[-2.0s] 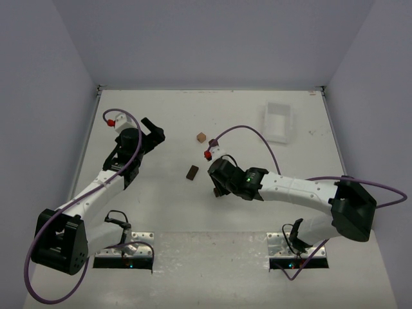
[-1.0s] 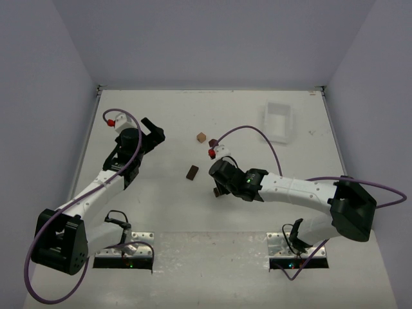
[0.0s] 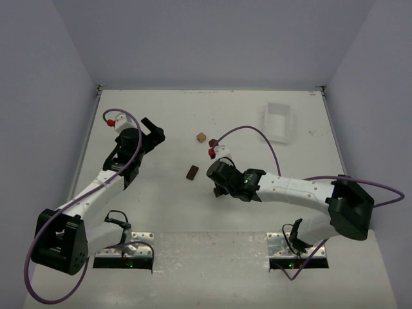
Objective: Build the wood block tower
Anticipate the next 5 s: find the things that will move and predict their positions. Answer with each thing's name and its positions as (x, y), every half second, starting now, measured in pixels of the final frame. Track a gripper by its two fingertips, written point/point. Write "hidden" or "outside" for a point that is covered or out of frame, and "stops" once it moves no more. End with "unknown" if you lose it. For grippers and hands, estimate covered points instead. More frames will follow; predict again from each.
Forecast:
robot's right gripper: (219, 185)/(225, 183) (218, 184)/(225, 182) (218, 184)/(225, 182) (216, 184)/(223, 182) (216, 185)/(223, 182) (217, 184)/(224, 182) (216, 186)/(227, 182) (211, 186)/(229, 179) (212, 185)/(233, 178) (215, 185)/(237, 178) (216, 185)/(238, 178)

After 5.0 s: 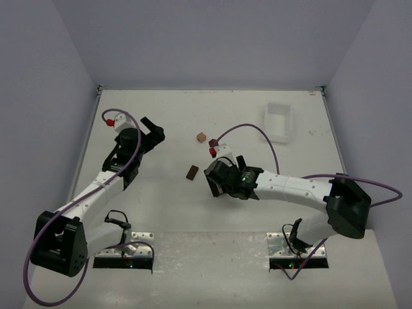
robot's left gripper: (144, 139)/(162, 129) (144, 139)/(162, 129) (144, 139)/(162, 129) (144, 139)/(162, 129) (144, 139)/(162, 129) (144, 139)/(162, 129) (144, 139)/(162, 129) (144, 139)/(162, 129) (144, 139)/(162, 129) (166, 130)/(185, 126) (193, 130)/(212, 123)
robot's right gripper: (216, 185)/(238, 178) (217, 185)/(239, 178) (218, 185)/(240, 178) (218, 187)/(239, 180) (210, 191)/(231, 183) (205, 192)/(226, 184) (204, 193)/(225, 185) (204, 193)/(225, 186) (207, 190)/(229, 183) (216, 166)/(237, 161) (250, 154)/(271, 157)

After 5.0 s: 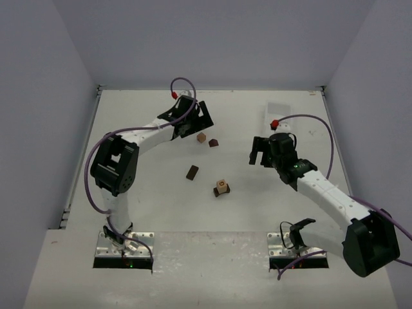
plain light wood cube: (202, 137) (202, 137) (201, 137) (200, 138) (199, 138) hidden (218, 150) (225, 163) hidden hidden hidden
robot's left gripper: (193, 130)/(212, 124) (190, 143)/(207, 133) (193, 141)/(207, 133) (194, 140)/(203, 135) (196, 139)/(200, 137) (200, 141)/(205, 140) (214, 145)/(219, 147) (222, 159)/(226, 162) (224, 176)/(228, 180) (220, 180)/(223, 185) (222, 180)/(224, 185)
robot's right gripper: (250, 154)/(272, 157) (258, 157)/(279, 162) stops

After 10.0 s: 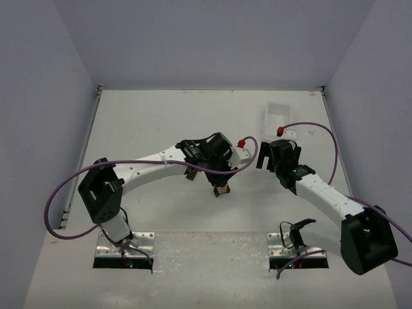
robot's left gripper: (222, 179)/(224, 184) (221, 176)/(226, 188) (222, 172)/(230, 192) (211, 134)/(231, 148) (151, 129)/(172, 123) (144, 130)/(165, 124) (135, 132)/(155, 124) stops
robot's right gripper: (262, 159)/(283, 163) (262, 159)/(283, 163) (261, 159)/(283, 163) (258, 160)/(280, 163) (236, 161)/(256, 154) (190, 166)/(201, 146) (185, 183)/(196, 166) (185, 182)/(197, 166) (188, 179)/(196, 170) (189, 152)/(200, 144) (217, 165)/(230, 159)

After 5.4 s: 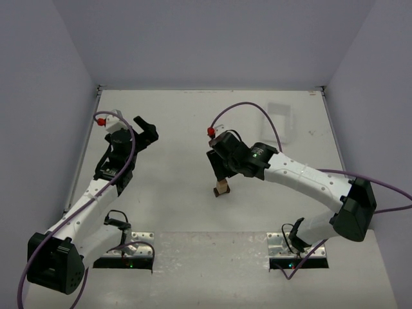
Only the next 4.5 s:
robot's right gripper: (217, 173)/(229, 167) (215, 180)/(228, 175) (214, 182)/(227, 177) (214, 181)/(227, 177) (215, 182)/(228, 177) (215, 182)/(228, 178) (210, 184)/(232, 176) (198, 170)/(218, 155) (213, 134)/(224, 116) (217, 152)/(218, 135)

